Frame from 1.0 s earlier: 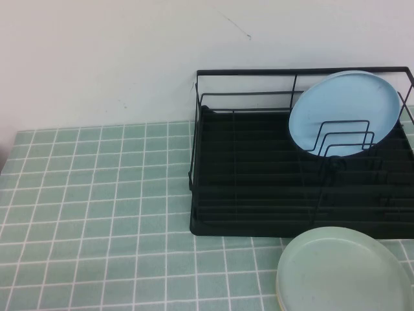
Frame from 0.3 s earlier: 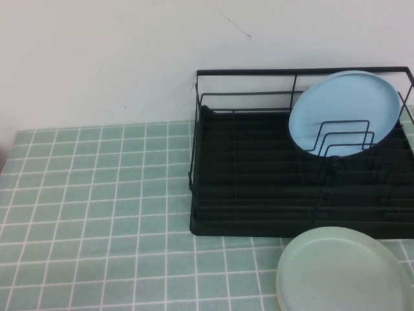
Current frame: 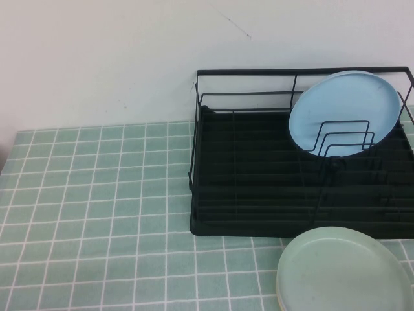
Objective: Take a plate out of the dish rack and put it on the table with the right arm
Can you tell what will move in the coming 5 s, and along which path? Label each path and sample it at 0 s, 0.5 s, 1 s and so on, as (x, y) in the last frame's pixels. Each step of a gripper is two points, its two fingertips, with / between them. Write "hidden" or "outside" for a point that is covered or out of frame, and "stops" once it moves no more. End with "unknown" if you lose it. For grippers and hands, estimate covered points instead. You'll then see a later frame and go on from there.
light blue plate: (345, 113) (345, 113) (345, 113) (345, 113) (345, 113) (345, 113) (345, 113) (345, 113) (345, 113) (344, 113) (340, 103)
right gripper: outside outside outside outside outside outside (372, 82)/(395, 104) (365, 84)/(386, 107) (368, 83)/(384, 109) (365, 89)/(381, 115) (365, 76)/(383, 106)

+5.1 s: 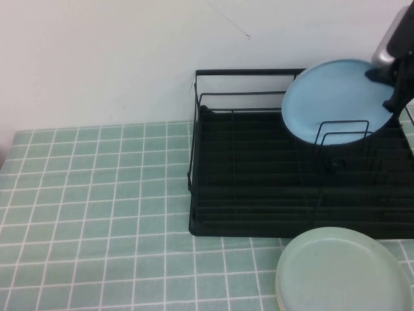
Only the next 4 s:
light blue plate: (339, 102) (362, 79) (367, 219) (354, 270) (348, 271) (346, 280) stops
right gripper: (365, 74)/(384, 104) outside outside (408, 263)/(411, 273) (397, 264)/(401, 276) outside outside outside outside

